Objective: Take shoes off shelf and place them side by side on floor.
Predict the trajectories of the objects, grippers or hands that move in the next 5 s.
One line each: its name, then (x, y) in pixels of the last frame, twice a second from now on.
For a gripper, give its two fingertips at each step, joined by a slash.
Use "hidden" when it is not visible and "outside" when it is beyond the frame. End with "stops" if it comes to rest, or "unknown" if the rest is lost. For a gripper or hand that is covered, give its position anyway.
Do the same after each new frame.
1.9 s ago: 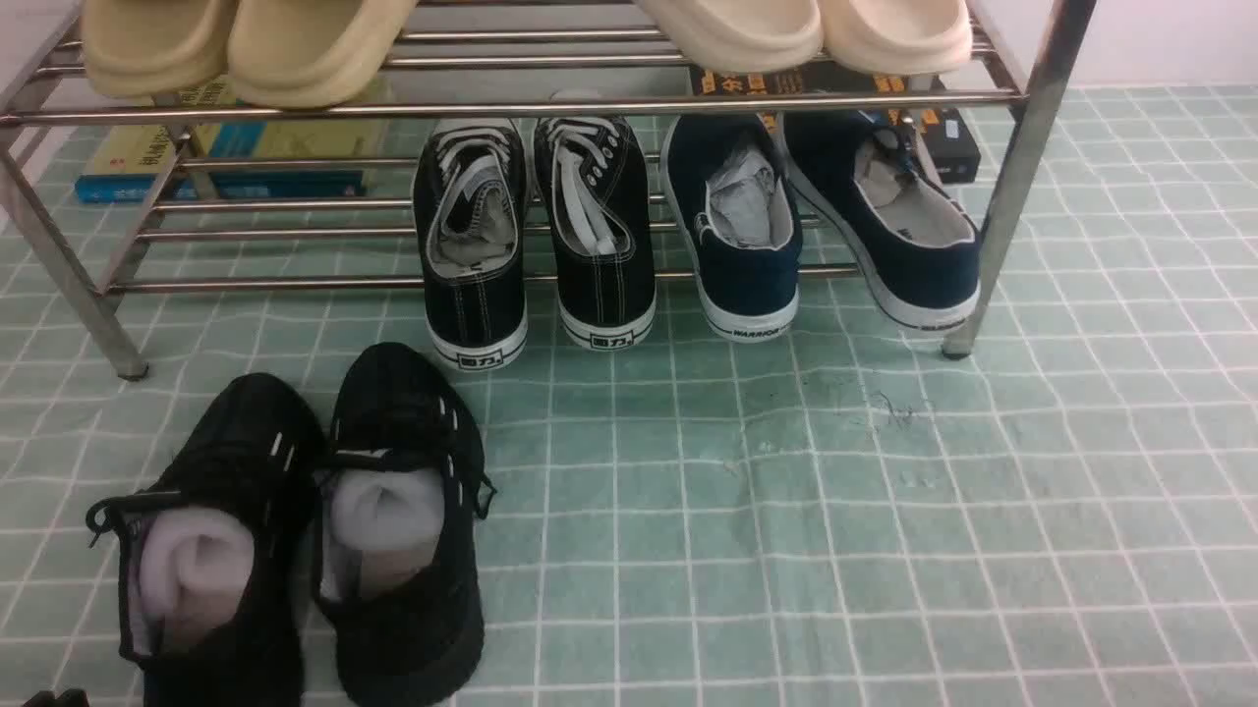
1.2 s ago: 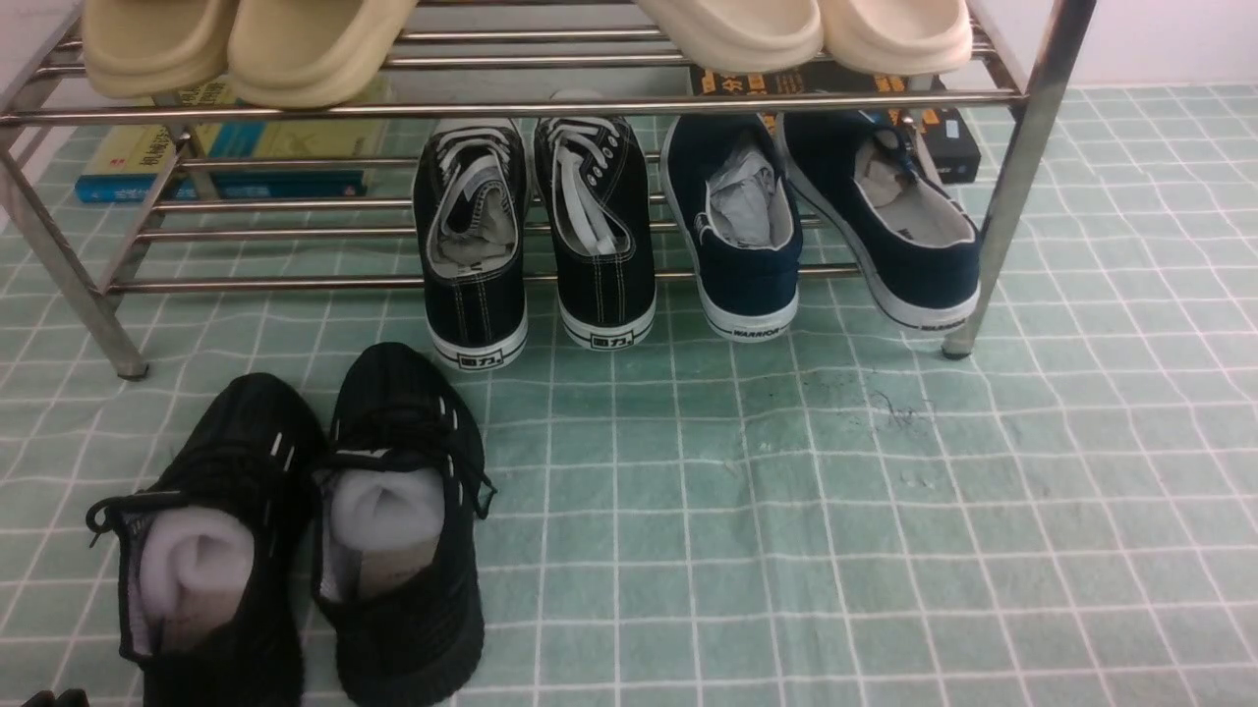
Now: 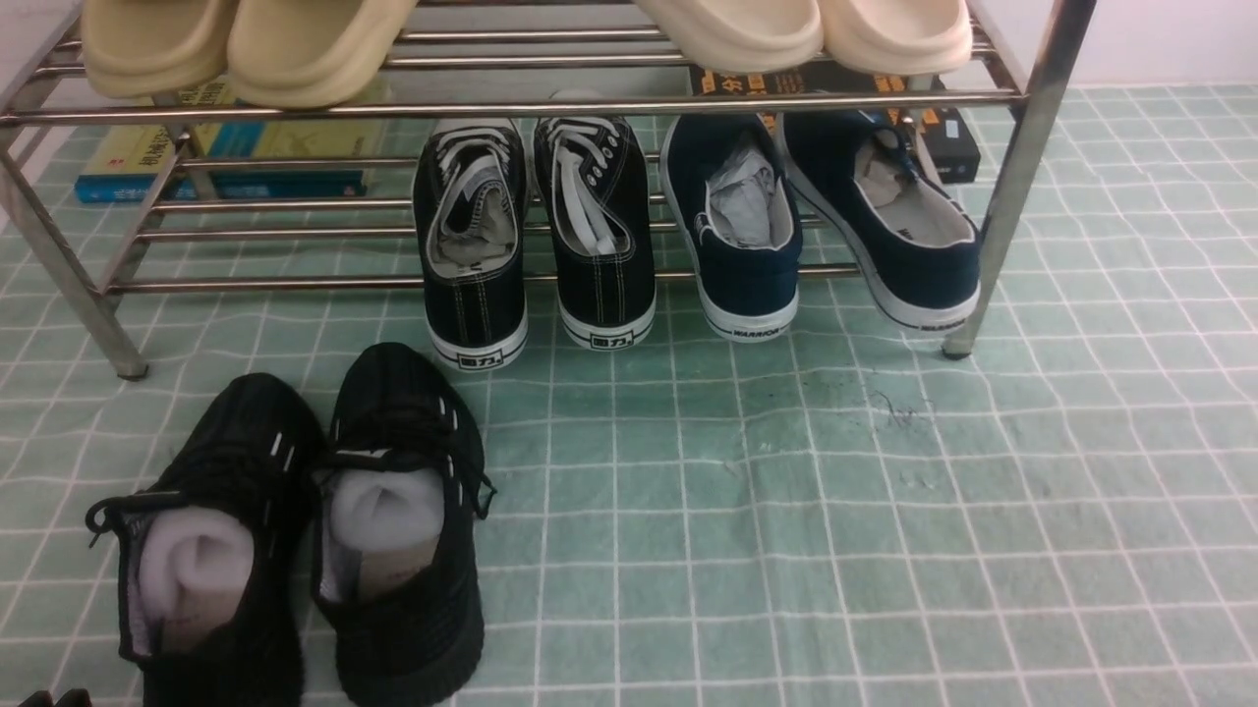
navy slip-on shoe: (731, 214) (731, 214) (731, 214) (731, 216) (794, 214) (918, 275) (876, 435) (779, 440) (756, 451) (753, 474) (753, 479)
robot's right gripper: outside (1023, 392)/(1028, 391) (733, 259)/(785, 236) (680, 262)/(734, 235) (751, 272)/(759, 268) (863, 267)/(873, 263) (888, 498)/(897, 492) (737, 483)/(745, 478) (707, 511)/(722, 506) (735, 392)/(784, 367) (860, 239)/(888, 228)

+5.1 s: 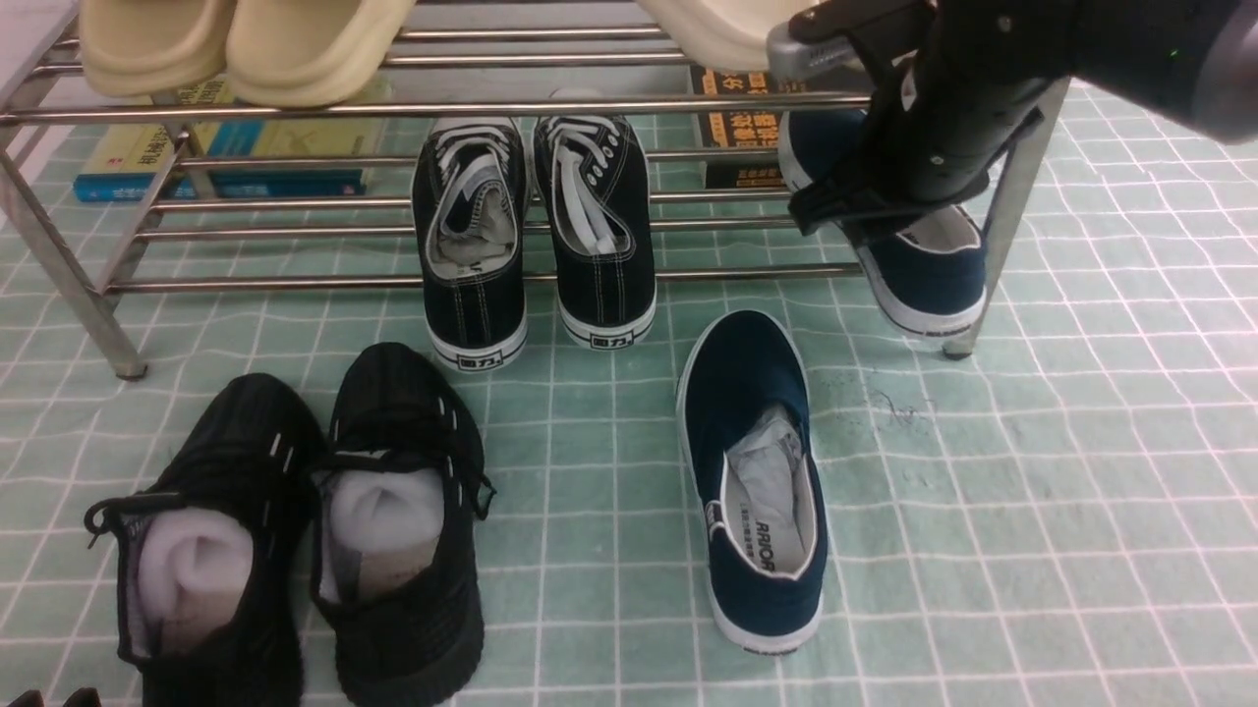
navy slip-on shoe: (887, 216) (887, 216) (934, 257) (963, 414) (939, 435) (915, 455) (900, 467) stops
robot's right gripper: (853, 236)/(896, 218) (850, 269)/(891, 246) (924, 281)/(929, 279) (927, 426)/(932, 425) (856, 480)/(862, 479) (859, 454)/(910, 441) (1037, 279)/(1037, 279) (1125, 431)/(1125, 431) (1120, 532)/(1121, 531) (1142, 591)/(1145, 590) outside

